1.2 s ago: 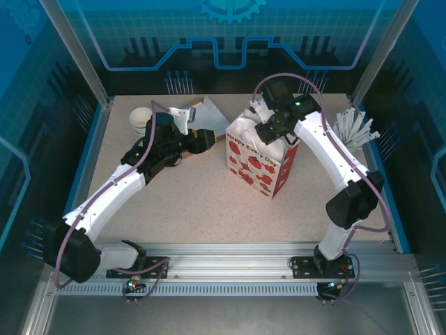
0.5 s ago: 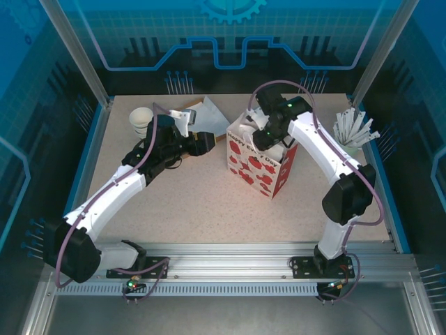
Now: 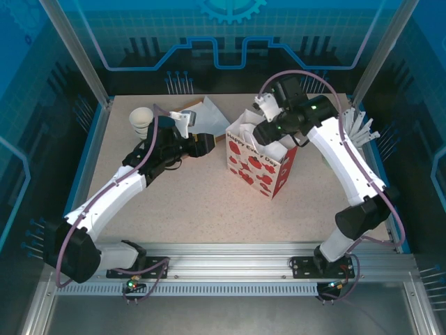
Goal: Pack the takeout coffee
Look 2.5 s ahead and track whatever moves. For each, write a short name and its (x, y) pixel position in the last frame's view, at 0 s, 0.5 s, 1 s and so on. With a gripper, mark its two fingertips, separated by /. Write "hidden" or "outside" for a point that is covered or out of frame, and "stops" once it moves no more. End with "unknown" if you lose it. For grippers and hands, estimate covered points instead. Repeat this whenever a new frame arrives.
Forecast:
robot's left gripper: (202, 137)/(214, 138) (167, 154)/(187, 153) (138, 164)/(162, 158) (136, 164)/(159, 159) (143, 158)/(166, 156) (144, 158)/(166, 156)
robot's right gripper: (259, 136)/(271, 128) (300, 136)/(328, 130) (308, 164)/(335, 166) (304, 161)/(329, 163) (299, 155)/(324, 157) (294, 156)/(318, 155)

